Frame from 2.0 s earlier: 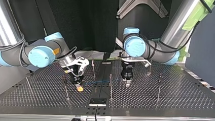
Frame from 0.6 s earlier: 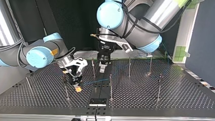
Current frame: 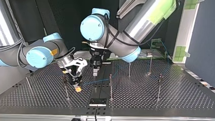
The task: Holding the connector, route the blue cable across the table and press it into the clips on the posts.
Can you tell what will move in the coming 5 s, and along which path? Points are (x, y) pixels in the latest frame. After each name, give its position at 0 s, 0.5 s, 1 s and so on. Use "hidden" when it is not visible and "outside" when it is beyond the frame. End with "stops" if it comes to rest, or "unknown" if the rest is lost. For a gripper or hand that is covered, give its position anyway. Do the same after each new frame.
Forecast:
blue cable with connector: (122, 67) (122, 67) (122, 68) (122, 68) (122, 67) (122, 66) (122, 63) (123, 59) (124, 57) stops
robot's left gripper: (94, 72) (95, 81) (99, 85) (101, 85) (100, 84) (101, 79) (101, 76) (101, 68) (101, 61) (103, 54) (103, 51)
robot's right gripper: (81, 86) (81, 86) (81, 86) (81, 86) (81, 86) (82, 83) (83, 75) (82, 66) (80, 60) (79, 57) (80, 55)

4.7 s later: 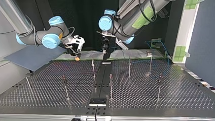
blue cable with connector: (124, 56) (123, 57) (123, 58) (123, 59) (123, 59) (123, 59) (122, 60) (122, 60) (122, 63) (122, 67) (122, 68)
robot's left gripper: (103, 53) (102, 52) (102, 60) (102, 63) (101, 62) (101, 57) (100, 61) (103, 65) (103, 65) (107, 74) (107, 71)
robot's right gripper: (79, 56) (80, 55) (79, 58) (78, 60) (79, 61) (79, 60) (77, 60) (75, 60) (72, 63) (67, 63) (65, 66)

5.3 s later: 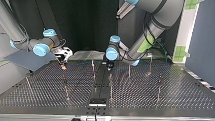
blue cable with connector: (122, 68) (122, 67) (122, 66) (120, 63) stops
robot's left gripper: (109, 69) (108, 67) (107, 57) (100, 48) (89, 47) (86, 50) (84, 53) (83, 56) (81, 62) (82, 63) (83, 63)
robot's right gripper: (66, 66) (68, 65) (70, 65) stops

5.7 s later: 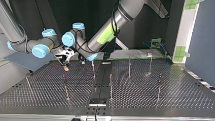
blue cable with connector: (119, 62) (117, 63) (114, 61) (113, 61) (111, 60) (110, 61) (110, 62) stops
robot's left gripper: (83, 63) (84, 65) (83, 71) (79, 84) (75, 78) (75, 76) (75, 80) (75, 74) (72, 77) (77, 82) (81, 88)
robot's right gripper: (69, 67) (66, 71) (59, 72) (47, 77) (47, 76) (50, 75) (48, 76) (47, 77) (46, 78) (45, 78) (43, 82)

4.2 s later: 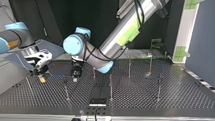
robot's left gripper: (75, 81) (77, 84) (86, 89) (90, 84) (86, 79) (84, 67) (81, 52) (81, 46) (90, 48) (95, 45) (101, 42)
robot's right gripper: (47, 77) (45, 78) (42, 84) (43, 83) (46, 83) (52, 83) (53, 83) (53, 82) (54, 82) (56, 82) (57, 82)

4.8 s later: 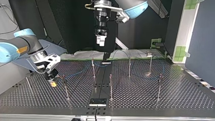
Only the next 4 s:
robot's left gripper: (99, 43) (102, 40) (105, 37) (110, 34) (119, 34) (125, 33) stops

